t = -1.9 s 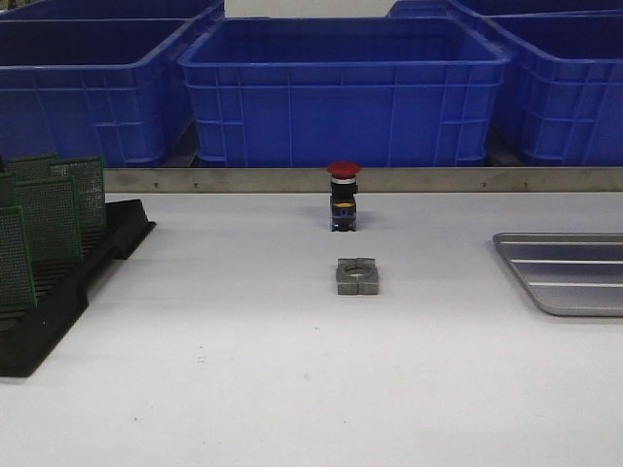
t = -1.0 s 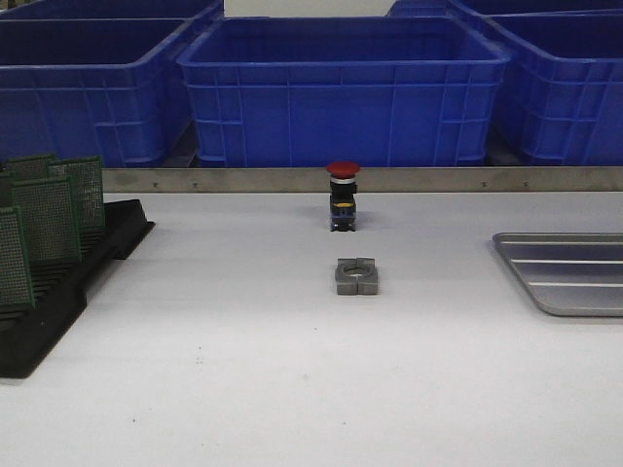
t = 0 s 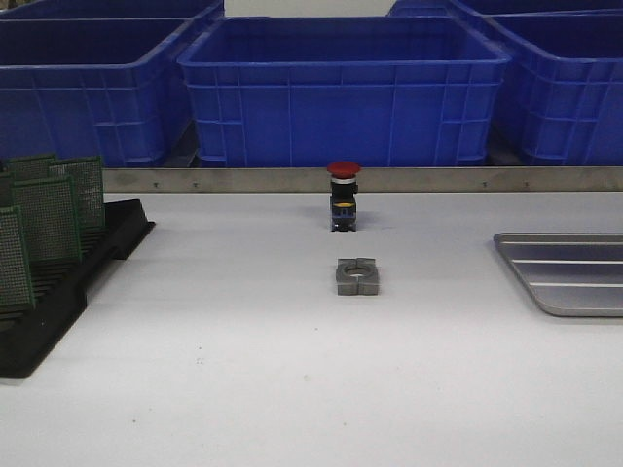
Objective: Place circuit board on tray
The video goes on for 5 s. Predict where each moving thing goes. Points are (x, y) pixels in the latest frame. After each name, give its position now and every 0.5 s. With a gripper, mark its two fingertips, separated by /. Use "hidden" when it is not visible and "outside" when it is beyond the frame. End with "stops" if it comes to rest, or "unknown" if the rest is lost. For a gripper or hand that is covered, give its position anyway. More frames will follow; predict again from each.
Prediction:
green perforated circuit board: (4, 259) (4, 259) (4, 259) (3, 259) (7, 242) (56, 179) (236, 132) (270, 109) stops
robot's left gripper: outside outside outside (2, 235)/outside outside (68, 148)/(67, 149) (240, 92)/(240, 92) (270, 69)/(270, 70) stops

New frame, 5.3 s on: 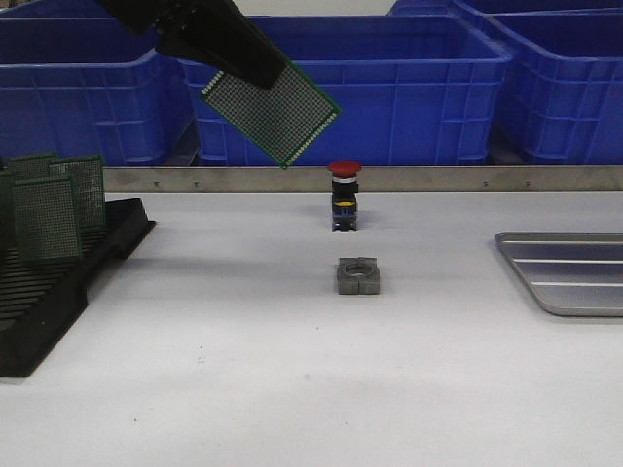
green perforated circuit board: (272, 107) (273, 105) (268, 106) (263, 108) (341, 148) (440, 198) (539, 248) (552, 271) stops
robot's left gripper: (271, 68)/(271, 68) (272, 66)/(272, 66) (272, 66)/(272, 66) (272, 67)/(272, 68) (272, 61)/(274, 71) (269, 55)/(275, 68) (269, 55)/(275, 67) (237, 46)/(236, 66) (87, 70)/(69, 95) (58, 158)/(34, 185) (57, 188)/(46, 201)
robot's right gripper: outside (491, 9)/(511, 1) (342, 85)/(359, 71) (309, 113)/(310, 112) (324, 121)/(325, 121) (494, 173)/(495, 174) (576, 232)/(590, 239) (595, 204)/outside (606, 160)/outside (602, 159)/outside (596, 159)/outside

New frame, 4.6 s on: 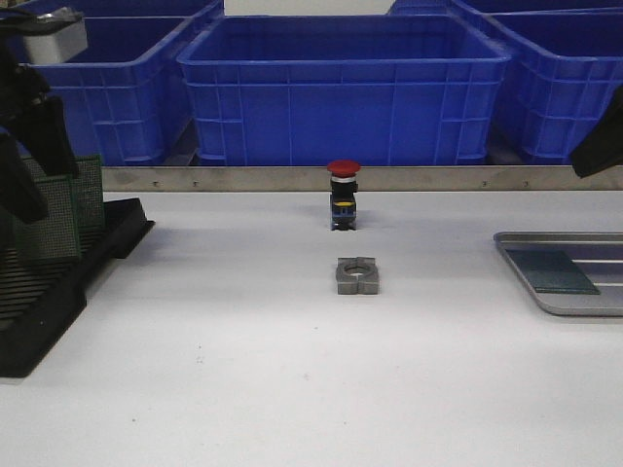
green perforated circuit board: (47, 220) (42, 213) (96, 181) (238, 114) (313, 101) (365, 102) (387, 109) (457, 149) (559, 224) (554, 255) (552, 270)
robot's left gripper: (62, 173)/(40, 200) (54, 193)/(49, 198) (68, 146)/(68, 146) (233, 76)/(233, 77) (353, 73)/(353, 73) (370, 66)/(369, 67) (373, 57)/(370, 65) outside outside outside outside
robot's right gripper: (600, 159)/outside (595, 159)/outside (587, 135)/outside (455, 88)/(476, 75) (384, 81)/(406, 61) (383, 129)/(396, 117) (384, 123)/(384, 123) (466, 174)/(466, 174) (560, 235)/(568, 239) (562, 237)/(605, 246) (620, 103)/(620, 103)

